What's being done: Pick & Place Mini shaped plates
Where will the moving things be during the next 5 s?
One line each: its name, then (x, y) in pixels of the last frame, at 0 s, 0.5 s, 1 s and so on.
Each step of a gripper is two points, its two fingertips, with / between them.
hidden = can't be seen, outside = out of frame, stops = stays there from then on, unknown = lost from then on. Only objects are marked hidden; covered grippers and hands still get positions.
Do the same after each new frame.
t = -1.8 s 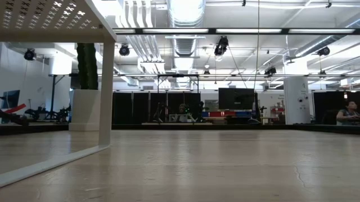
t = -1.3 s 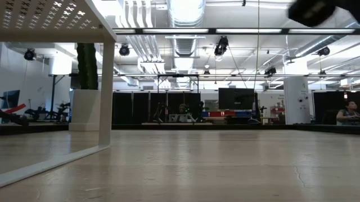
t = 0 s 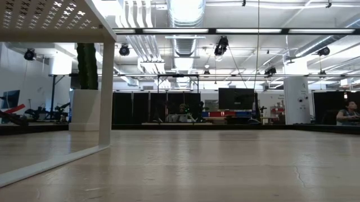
small dark shaped plate: hidden hidden hidden hidden (248, 60) (212, 84) (175, 112) (166, 127) (166, 130) (166, 133) (166, 133)
robot's right gripper: outside outside outside outside (274, 63)/(274, 63) (196, 80)/(196, 80) (170, 111)/(170, 111) (165, 127)/(165, 127) (165, 129)/(164, 129) (166, 117)/(161, 118) (194, 69)/(191, 71)

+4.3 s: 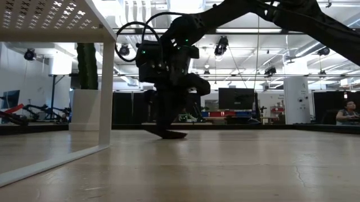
small dark shaped plate: (166, 133) (166, 133) (166, 133) (166, 133) (166, 133) (166, 133) (169, 133) (172, 132) (175, 132) (178, 132) (180, 132)
robot's left gripper: outside outside (126, 9)/(125, 5) (140, 51)/(140, 49) (148, 99)/(147, 99) (144, 124)/(143, 124) (154, 128)/(152, 126) (162, 122)/(156, 122) (165, 125)/(158, 128) (172, 126)/(166, 128) (168, 125)/(162, 128)
robot's right gripper: (164, 128)/(161, 128) (183, 88)/(178, 91) (209, 40)/(207, 41) (225, 11)/(224, 12) (235, 13)/(234, 14) (236, 14)/(234, 15) (235, 13)/(234, 14) (235, 13)/(233, 13) (233, 12)/(232, 13) (232, 11)/(231, 12) (230, 10)/(229, 11)

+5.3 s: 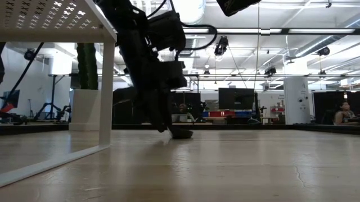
small dark shaped plate: (180, 132) (187, 133) (187, 132) (187, 131) (167, 86) (140, 30) hidden hidden hidden hidden hidden
robot's left gripper: (169, 127)/(162, 130) (177, 128)/(171, 131) (180, 129)/(175, 132) (180, 132)/(179, 133) (176, 104)/(176, 104) (136, 31)/(136, 31) outside outside outside outside outside
robot's right gripper: (230, 10)/(228, 11) (229, 10)/(228, 10) (228, 9)/(227, 10) (227, 8)/(226, 9) (227, 6)/(226, 7) outside outside outside outside outside outside

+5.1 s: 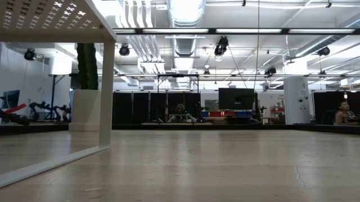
robot's left gripper: outside outside outside outside outside outside outside outside outside (66, 16)/(66, 16) (75, 38)/(75, 38)
robot's right gripper: outside outside outside outside outside outside outside (287, 15)/(286, 15) (283, 30)/(282, 30) (283, 30)/(282, 31) (282, 44)/(281, 44)

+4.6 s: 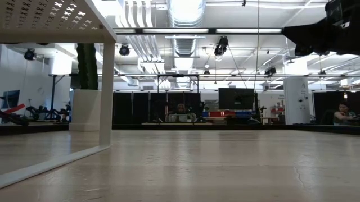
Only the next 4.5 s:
robot's left gripper: (70, 25)/(70, 25) (75, 39)/(75, 39) stops
robot's right gripper: (283, 30)/(282, 31) (282, 47)/(281, 47) (282, 51)/(281, 51) stops

